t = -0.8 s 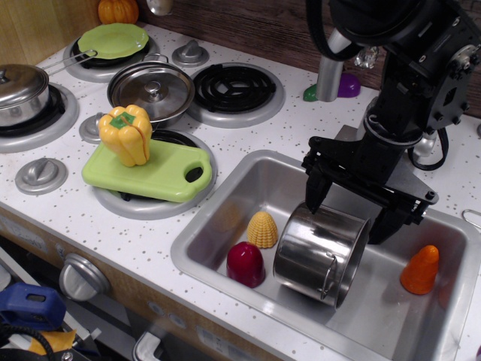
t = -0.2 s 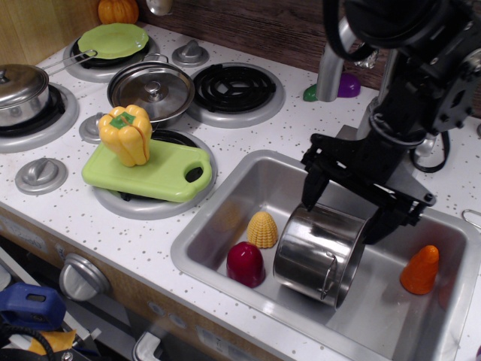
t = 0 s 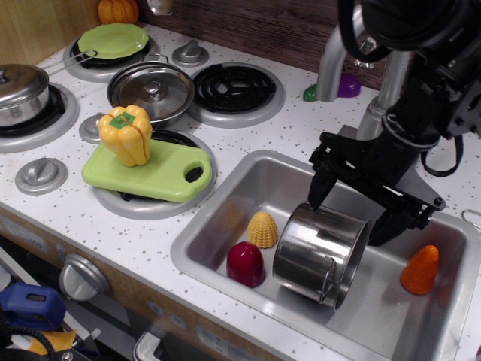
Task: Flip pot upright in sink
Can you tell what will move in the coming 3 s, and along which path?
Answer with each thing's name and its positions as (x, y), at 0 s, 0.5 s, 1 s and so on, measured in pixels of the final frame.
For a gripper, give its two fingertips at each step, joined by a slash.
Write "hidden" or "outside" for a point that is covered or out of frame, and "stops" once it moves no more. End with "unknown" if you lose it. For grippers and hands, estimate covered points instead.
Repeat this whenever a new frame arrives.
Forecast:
black robot gripper: (313, 210)/(371, 244) (328, 215)/(374, 256) (331, 218)/(370, 261) (318, 216)/(355, 257) (305, 215)/(340, 253) (295, 220)/(330, 249) (286, 226)/(321, 245)

